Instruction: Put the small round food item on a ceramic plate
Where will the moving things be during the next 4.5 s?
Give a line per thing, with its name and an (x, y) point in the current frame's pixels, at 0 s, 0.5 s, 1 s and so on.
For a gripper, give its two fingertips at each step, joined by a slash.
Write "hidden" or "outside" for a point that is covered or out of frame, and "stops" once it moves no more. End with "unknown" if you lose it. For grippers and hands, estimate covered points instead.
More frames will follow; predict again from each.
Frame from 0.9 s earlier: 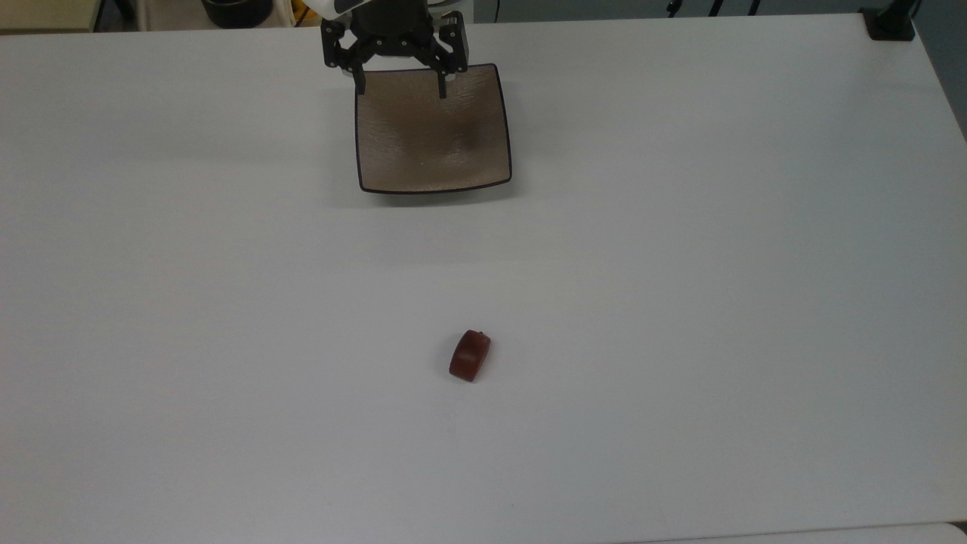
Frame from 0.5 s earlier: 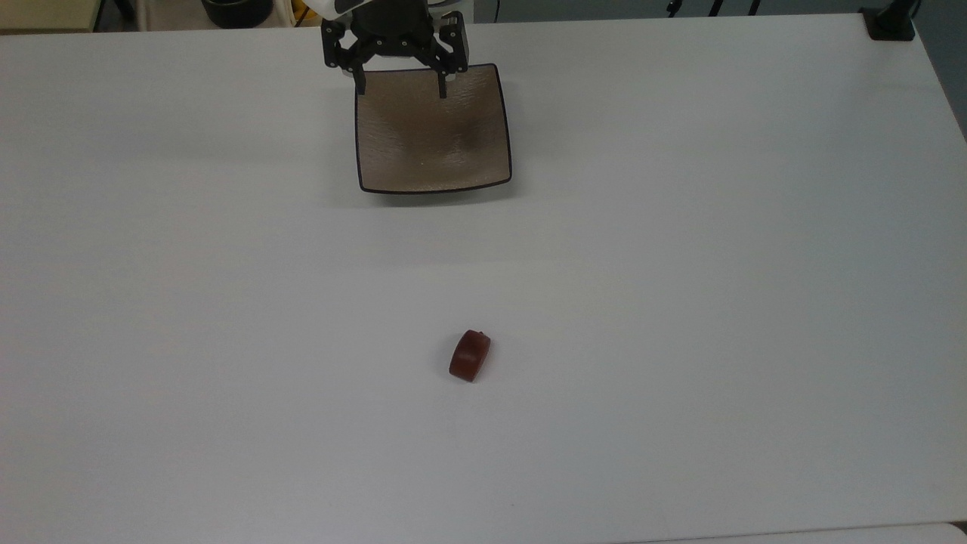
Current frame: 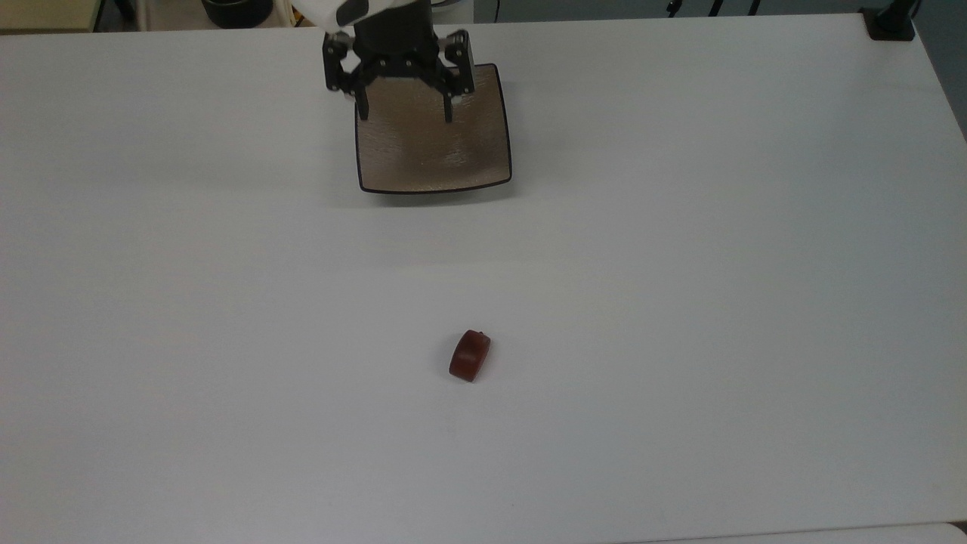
small reddish-brown food item: (470, 355) (470, 355) (470, 355) (469, 356) (467, 332) (466, 235) (450, 143) (400, 127) (431, 142) (431, 145)
gripper: (368, 118)/(445, 120) (405, 252)/(476, 264) (431, 317)/(498, 336) (442, 354)/(497, 372) (458, 361)/(473, 365) (461, 246)/(477, 249) (455, 143)/(472, 142) (424, 137)/(488, 133) (390, 93)/(463, 97) (362, 65)/(438, 73)

